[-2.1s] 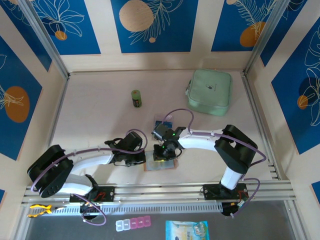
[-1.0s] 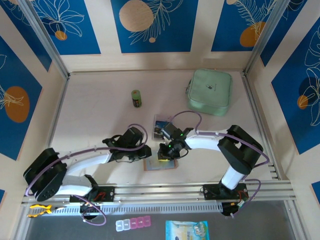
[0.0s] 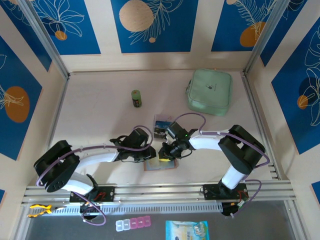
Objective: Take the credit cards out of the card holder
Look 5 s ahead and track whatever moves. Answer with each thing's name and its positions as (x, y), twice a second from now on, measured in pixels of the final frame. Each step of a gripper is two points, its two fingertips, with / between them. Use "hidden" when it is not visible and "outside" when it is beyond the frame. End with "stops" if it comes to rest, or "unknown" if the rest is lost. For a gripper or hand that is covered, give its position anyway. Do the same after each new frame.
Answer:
robot's left gripper: (153, 157)/(155, 156) (154, 156)/(156, 155) (161, 155)/(163, 154) (165, 155)/(169, 154) (163, 155)/(170, 153) (158, 156)/(161, 155) (147, 160)/(149, 160) stops
robot's right gripper: (160, 159)/(162, 159) (163, 154)/(166, 155) (169, 149)/(172, 150) (175, 147)/(179, 148) (175, 148)/(178, 150) (168, 152)/(171, 152) (160, 156)/(162, 156) (158, 157)/(160, 157) (157, 158)/(159, 158) (156, 159)/(161, 159) (159, 158)/(164, 158)

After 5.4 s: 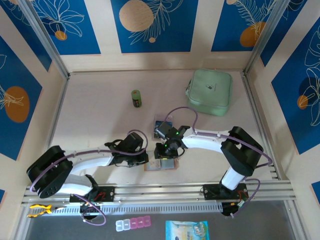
white patterned credit card: (154, 160) (155, 160) (156, 160) (156, 160) (156, 160) (156, 160) (156, 160) (156, 160) (156, 160) (160, 158) (163, 158)
robot's right gripper: (158, 157)/(162, 157) (156, 158)/(160, 158) (156, 159)/(159, 159) (156, 158)/(160, 159) (159, 158)/(163, 158) (161, 157)/(165, 157) (161, 159)/(165, 159) (159, 159)/(162, 159) (160, 158)/(161, 158) (165, 157)/(166, 157) (166, 155)/(167, 155)

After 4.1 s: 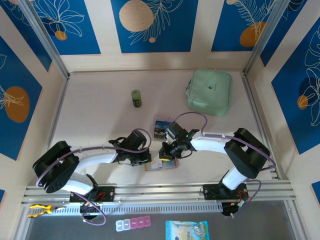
white patterned credit card: (157, 160) (161, 158) (163, 158) (162, 158) (162, 153) (163, 141) (164, 128) (166, 120) (166, 116) (166, 117) (164, 118)
robot's left gripper: (150, 160)/(150, 160) (149, 161)/(149, 161) (149, 161)/(149, 161) (149, 161)/(149, 161) (149, 161)/(149, 161) (147, 161)/(148, 160) (145, 159)/(147, 158) (142, 157)/(145, 156) stops
robot's right gripper: (161, 158)/(162, 158) (166, 156)/(167, 156) (166, 155)/(167, 155) (164, 156)/(166, 156) (166, 155)/(167, 155) (168, 144)/(168, 144) (168, 127)/(168, 127) (167, 112)/(167, 112) (168, 116)/(168, 116) (169, 115)/(169, 113) (169, 114)/(170, 113)

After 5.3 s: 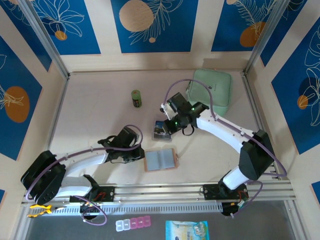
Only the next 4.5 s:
robot's left gripper: (143, 156)/(143, 156) (146, 159)/(146, 159) (145, 160)/(145, 160) (144, 160)/(144, 160) (141, 157)/(144, 156) (117, 140)/(134, 138) (93, 125)/(112, 126) (85, 119)/(103, 118) (92, 117)/(110, 116) (95, 114)/(112, 115)
robot's right gripper: (167, 129)/(168, 128) (161, 148)/(164, 148) (154, 160)/(156, 160) (155, 160)/(159, 160) (157, 154)/(163, 153) (182, 126)/(199, 129) (204, 119)/(220, 122) (207, 112)/(223, 114) (202, 111)/(218, 110) (202, 111)/(218, 110)

